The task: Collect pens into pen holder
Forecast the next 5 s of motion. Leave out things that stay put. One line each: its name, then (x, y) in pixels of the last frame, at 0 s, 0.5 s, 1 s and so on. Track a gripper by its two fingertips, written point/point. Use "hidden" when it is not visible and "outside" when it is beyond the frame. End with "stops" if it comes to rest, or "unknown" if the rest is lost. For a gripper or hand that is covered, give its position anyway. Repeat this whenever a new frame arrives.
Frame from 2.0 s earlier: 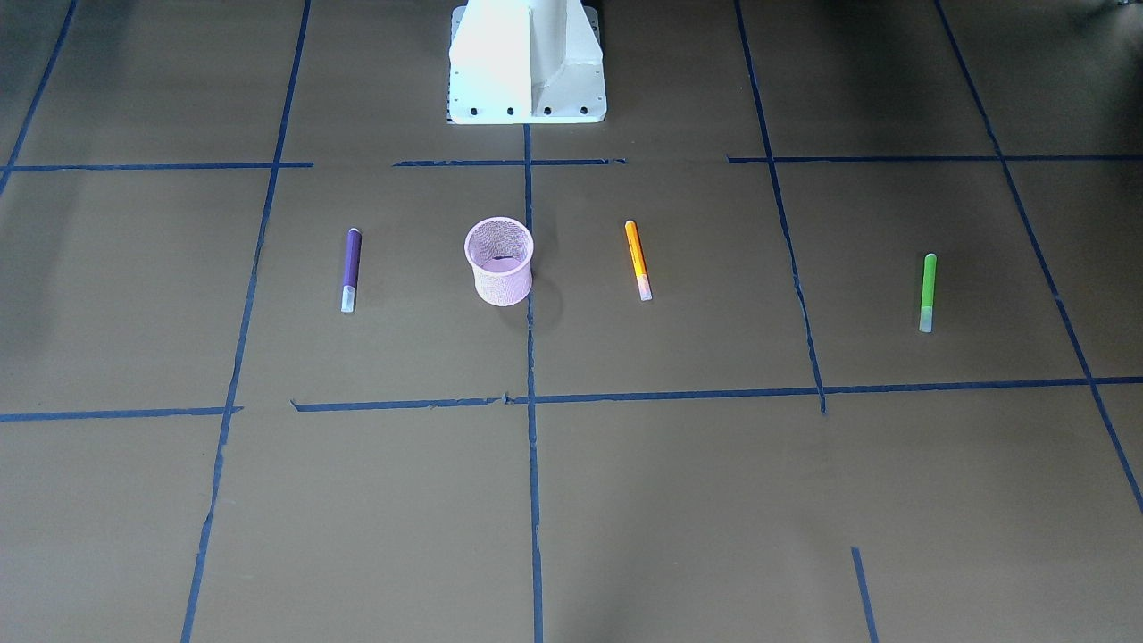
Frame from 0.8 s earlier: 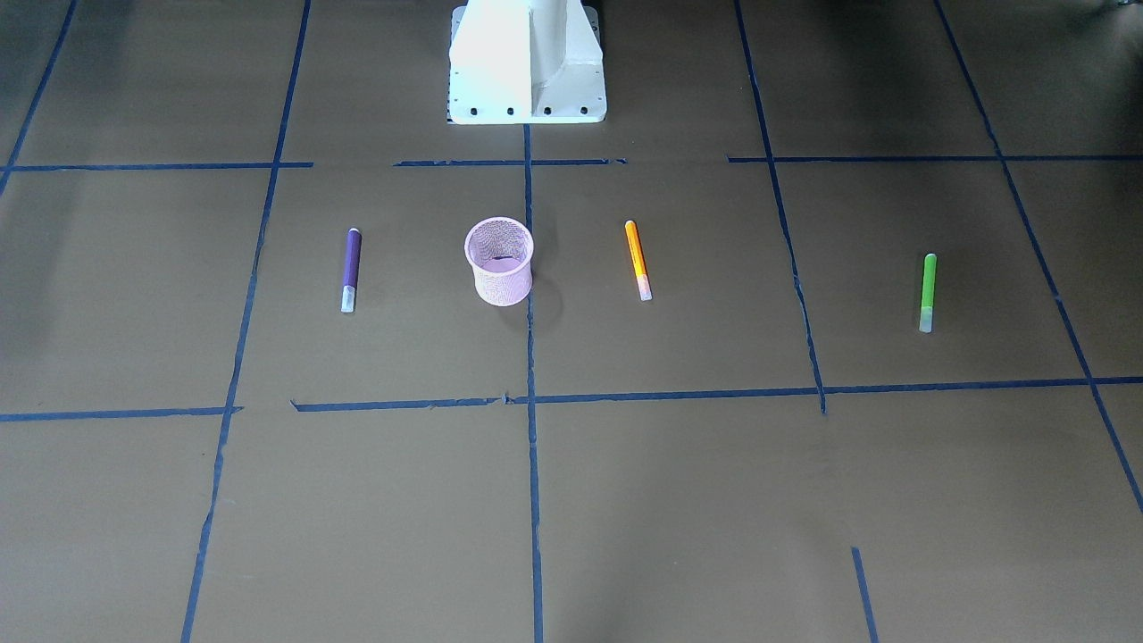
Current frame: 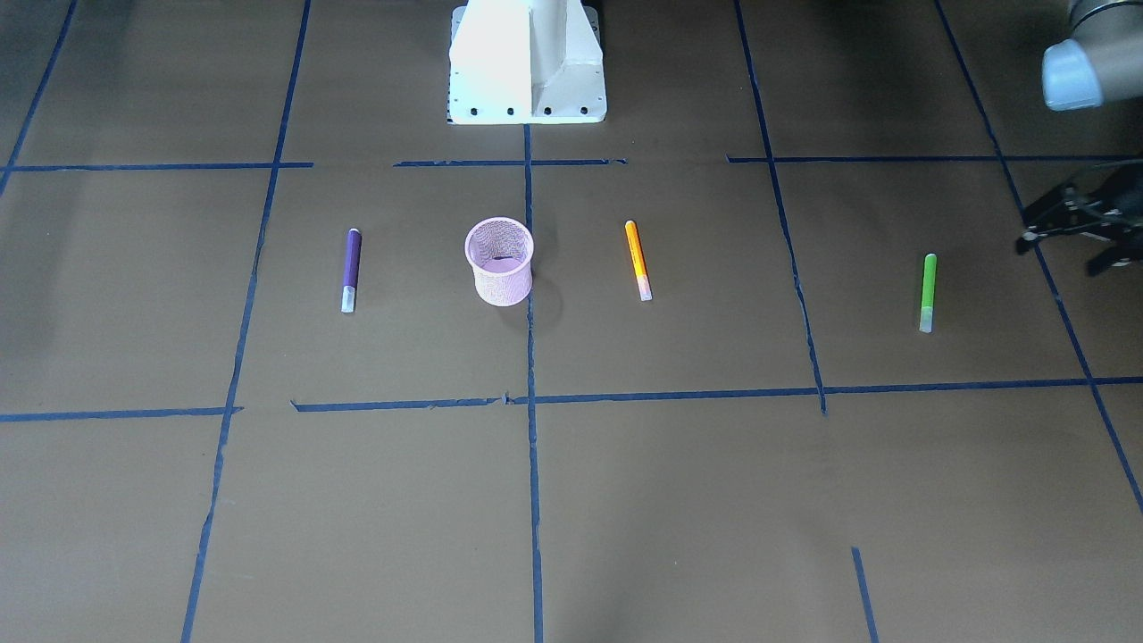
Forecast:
green highlighter pen: (929, 293) (929, 293) (929, 293) (929, 293) (929, 293) (931, 293) (936, 292) (940, 291) (910, 283) (835, 274) (745, 266)
robot's left gripper: (1081, 271)/(1015, 251) (987, 294)/(926, 278) (947, 318)/(891, 305) (942, 316)/(893, 305) (948, 309)/(904, 300) (945, 307)/(908, 300) (930, 305)/(920, 303) (943, 304)/(932, 301) (921, 291)/(908, 287) (851, 293)/(838, 289) (764, 281)/(751, 277)

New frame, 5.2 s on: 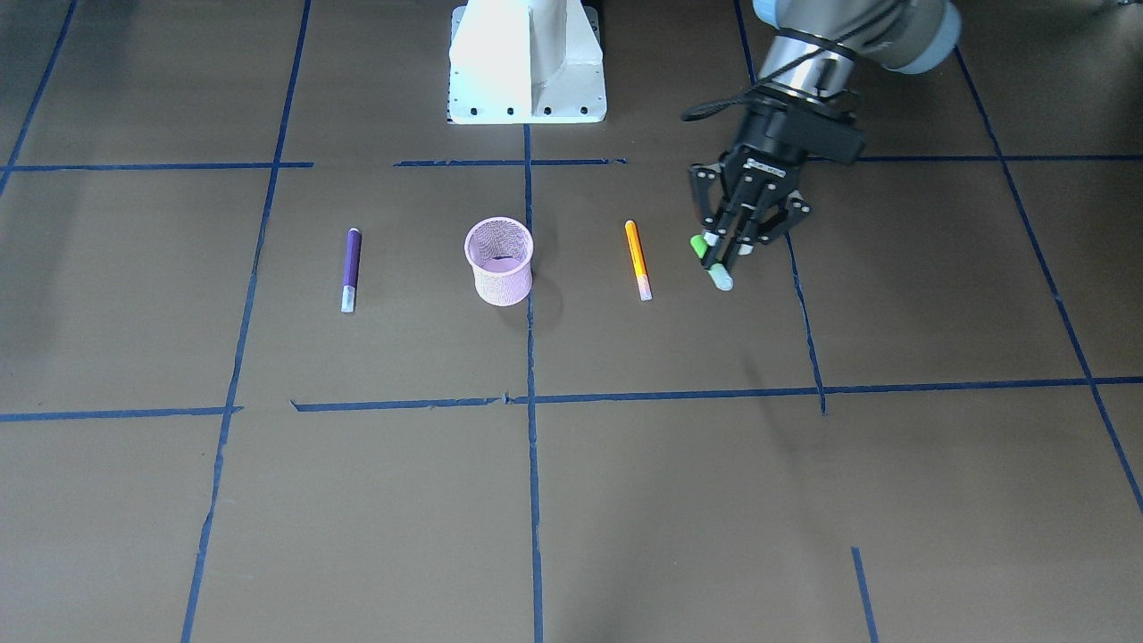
green highlighter pen: (711, 263) (596, 236) (542, 233) (519, 243) (503, 252) (503, 258) stops
robot's left gripper: (722, 275)/(709, 271) (601, 241)/(588, 238) (530, 252)/(517, 250) (516, 257)/(503, 256) (515, 255)/(497, 253) (535, 243)/(473, 233) (547, 213)/(480, 199) (640, 196)/(573, 190) (689, 187)/(622, 179) stops

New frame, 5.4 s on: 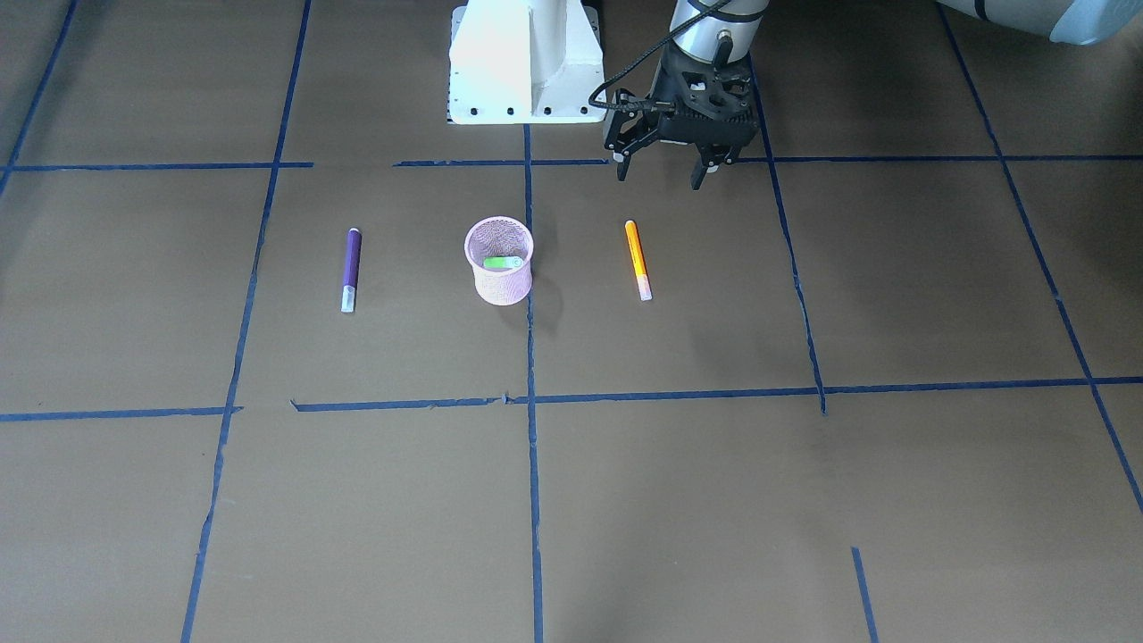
yellow highlighter pen: hidden hidden hidden hidden hidden hidden (86, 330) (226, 303) (371, 275) (475, 255) (485, 255)
robot's left gripper: (690, 187)/(623, 179) (691, 187)/(624, 178) (691, 186)/(623, 178) (692, 186)/(622, 177) (692, 186)/(622, 178) (693, 188)/(623, 180) (693, 189)/(624, 181) (702, 192)/(633, 185) (719, 196)/(650, 194) stops
robot's right gripper: outside outside outside outside outside outside (90, 347)/(76, 351) (289, 332)/(275, 336) (441, 286)/(428, 291) (489, 248)/(477, 253) (500, 237)/(488, 241)

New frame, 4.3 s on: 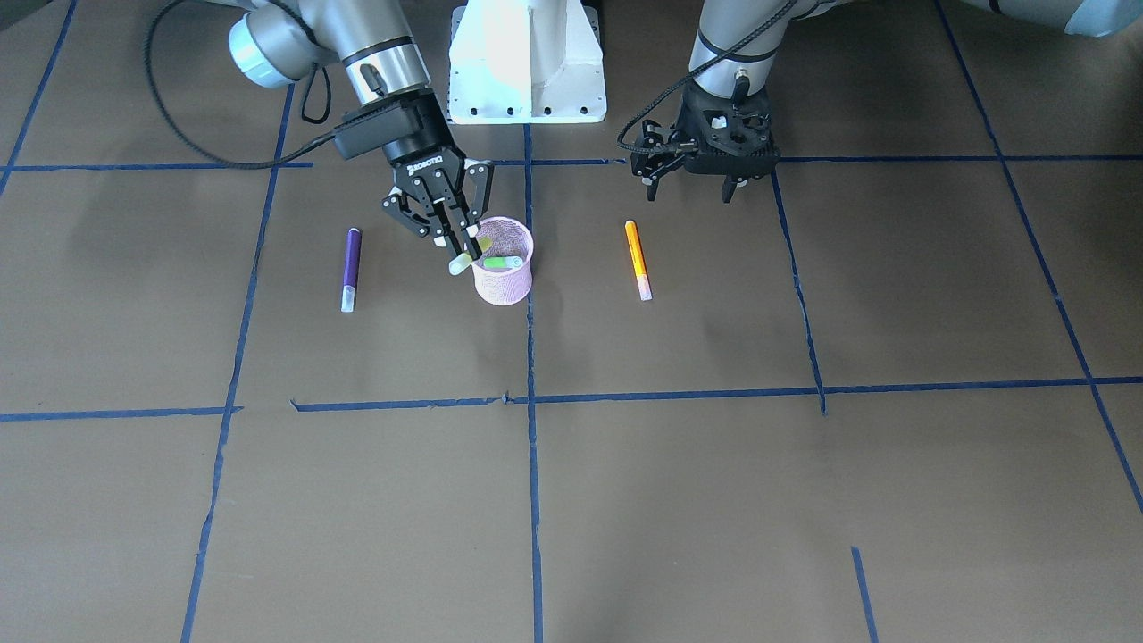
yellow highlighter pen: (471, 255) (482, 255) (493, 255) (501, 255) stops
robot's left gripper: (721, 199)/(653, 198) (721, 201)/(653, 200) (720, 202)/(652, 201) (719, 203)/(651, 201) (716, 211)/(651, 214) (702, 237)/(640, 245) (685, 261)/(634, 269) (675, 271)/(634, 277) (670, 273)/(632, 279) (664, 269)/(627, 274) (656, 268)/(622, 271)
robot's right gripper: (482, 258)/(469, 263) (498, 237)/(486, 242) (513, 231)/(484, 241) (524, 228)/(458, 248) (482, 253)/(414, 265) (410, 261)/(337, 269) (331, 267)/(255, 281) (316, 269)/(239, 283) stops

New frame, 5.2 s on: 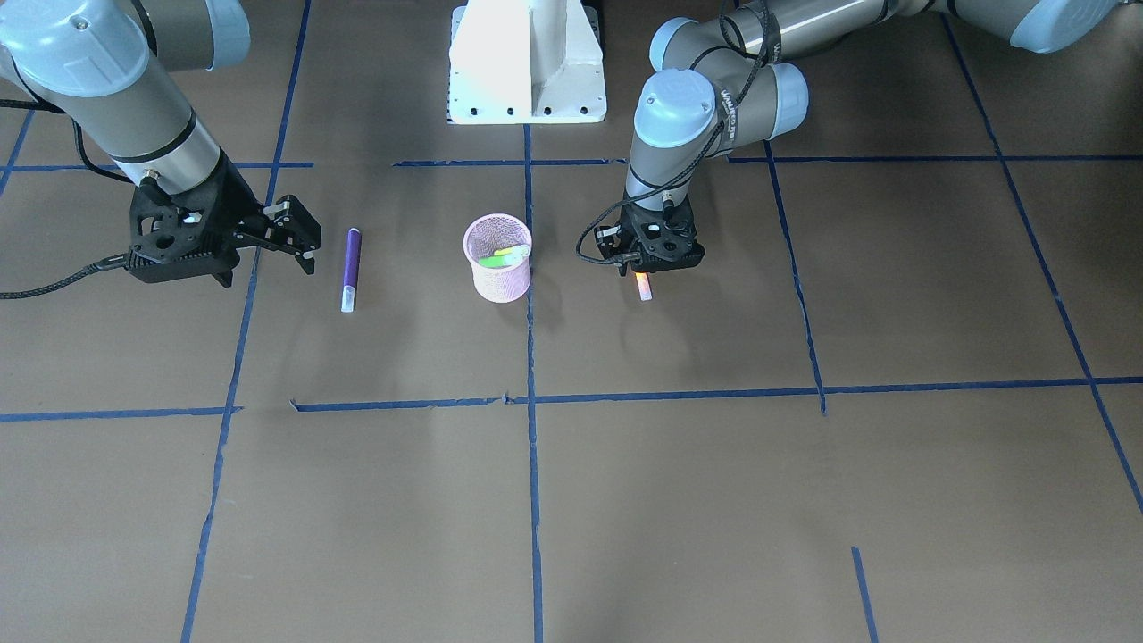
orange highlighter pen: (638, 261) (638, 261) (638, 261) (636, 261) (623, 259) (593, 253) (548, 243) (519, 242) (490, 241) (490, 249) (491, 255)
robot's left gripper: (651, 267)/(622, 270) (649, 267)/(624, 270) (651, 268)/(627, 271) (645, 269)/(634, 270) (634, 265)/(623, 265) (598, 264)/(585, 261) (540, 253)/(527, 248) (505, 252)/(493, 247) (493, 256)/(481, 250) (491, 254)/(475, 247) (496, 246)/(447, 222)
robot's right gripper: (311, 271)/(234, 284) (311, 271)/(234, 284) (311, 270)/(234, 284) (310, 271)/(233, 285) (304, 273)/(226, 287) (297, 274)/(219, 287) (290, 278)/(211, 291) (286, 281)/(207, 293) stops

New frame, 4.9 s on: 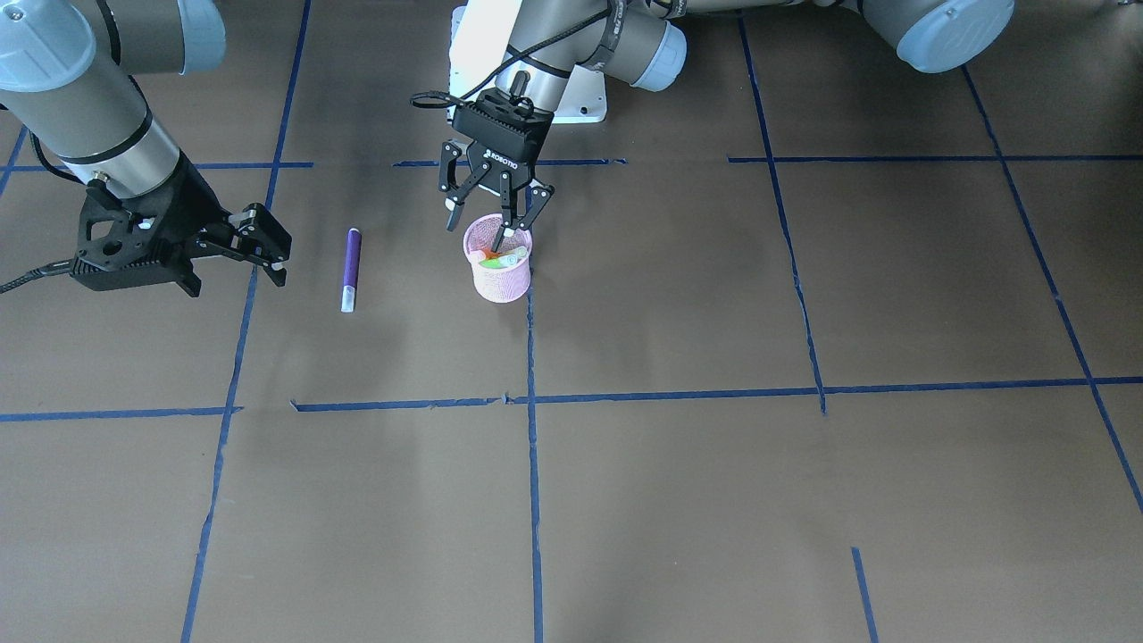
robot's left gripper: (491, 250)/(457, 233) (514, 242)/(452, 211) (583, 236)/(516, 211) (683, 236)/(616, 221) (706, 230)/(639, 216) stops
robot's right gripper: (281, 283)/(201, 294) (281, 283)/(201, 295) (285, 282)/(206, 293) (309, 276)/(233, 285) (335, 285)/(264, 289) (357, 286)/(294, 284) (376, 292)/(317, 292) (375, 291)/(323, 291) (365, 292)/(333, 292) (366, 289)/(337, 290) (364, 287)/(345, 287)

